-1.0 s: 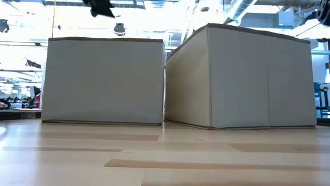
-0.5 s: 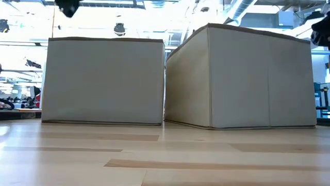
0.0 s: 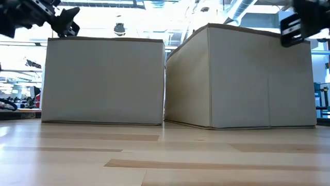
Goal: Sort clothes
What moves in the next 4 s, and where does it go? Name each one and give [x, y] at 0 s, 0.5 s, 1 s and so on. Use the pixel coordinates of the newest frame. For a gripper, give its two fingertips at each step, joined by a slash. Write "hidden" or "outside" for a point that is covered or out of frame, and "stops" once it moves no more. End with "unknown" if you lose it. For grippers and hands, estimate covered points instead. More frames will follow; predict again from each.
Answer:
left gripper: [75, 39]/[62, 40] [71, 42]/[58, 42] [66, 44]/[54, 45] [57, 59]/[45, 61] [43, 92]/[28, 96] [38, 104]/[22, 110] stops
right gripper: [285, 45]/[282, 34] [281, 45]/[278, 34] [277, 45]/[274, 34] [273, 59]/[268, 46] [270, 92]/[260, 75] [271, 110]/[258, 92] [272, 113]/[259, 96] stops

